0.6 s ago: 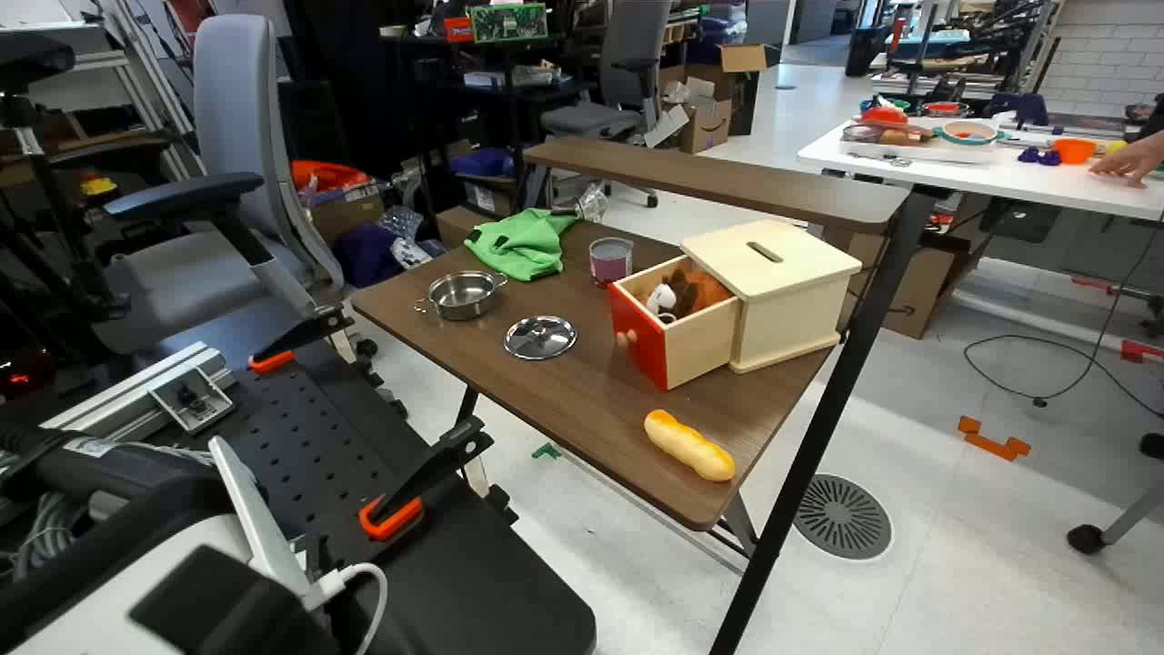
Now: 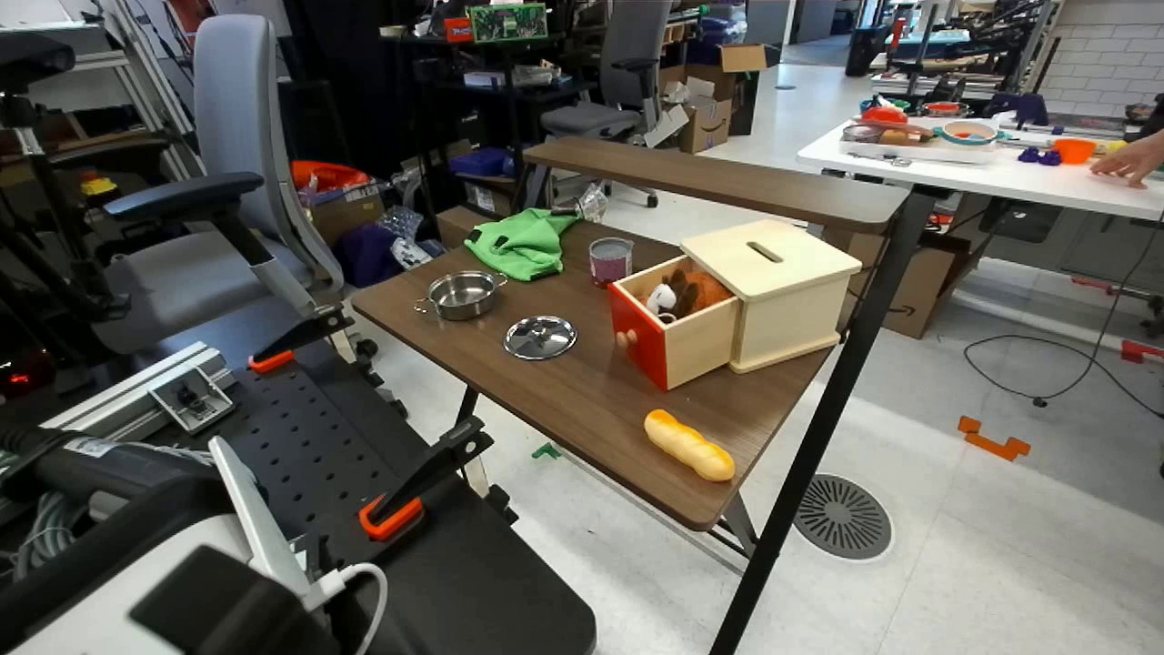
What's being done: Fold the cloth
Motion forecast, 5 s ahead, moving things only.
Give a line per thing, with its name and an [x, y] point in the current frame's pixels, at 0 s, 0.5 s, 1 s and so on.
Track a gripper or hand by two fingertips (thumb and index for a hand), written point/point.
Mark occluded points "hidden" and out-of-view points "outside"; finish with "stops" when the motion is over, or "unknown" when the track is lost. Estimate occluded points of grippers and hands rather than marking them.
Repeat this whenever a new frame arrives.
hand on the left: outside outside outside outside outside [935, 164]/[945, 178] [731, 107]/[736, 121] [666, 57]/[662, 66] [723, 52]/[717, 61] outside outside
hand on the right: [1128, 184]/[1091, 171] outside outside outside outside outside outside [844, 22]/[852, 31] [854, 43]/[859, 52] [871, 41]/[881, 49] [963, 38]/[966, 48]
gripper: outside outside [424, 53]/[377, 38] [469, 191]/[433, 167] [506, 238]/[476, 212] [543, 246]/[515, 219] [558, 264]/[533, 237] [560, 267]/[534, 240] [559, 280]/[533, 253] [554, 290]/[529, 262] [558, 292]/[534, 264]

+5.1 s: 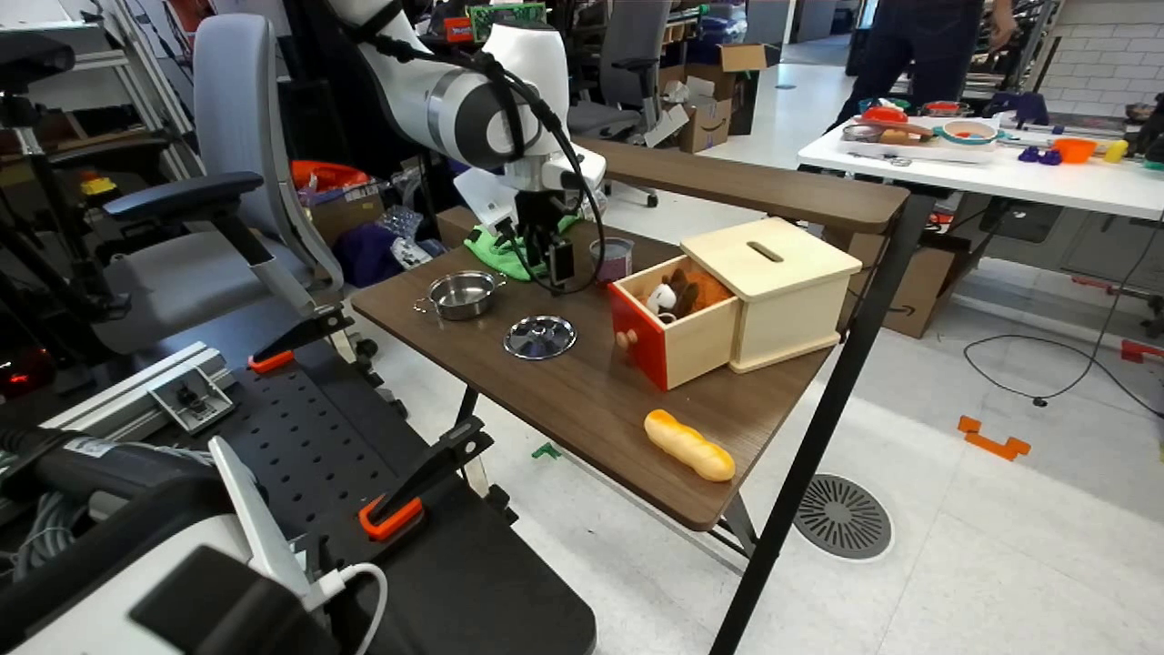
green cloth: [520, 242] [521, 244] [522, 243] [524, 233] [525, 223] [521, 216] [522, 224] [526, 227] [529, 231] [533, 235] [536, 238]
gripper: [558, 292]/[536, 266] [557, 286]/[548, 276] [553, 280]/[552, 279] [539, 260]/[538, 259] [524, 203]/[523, 202] [516, 178]/[514, 176] [515, 192]/[514, 191] [516, 212]/[515, 211] [529, 231]/[524, 225] [538, 234]/[522, 213] [538, 228]/[516, 204]

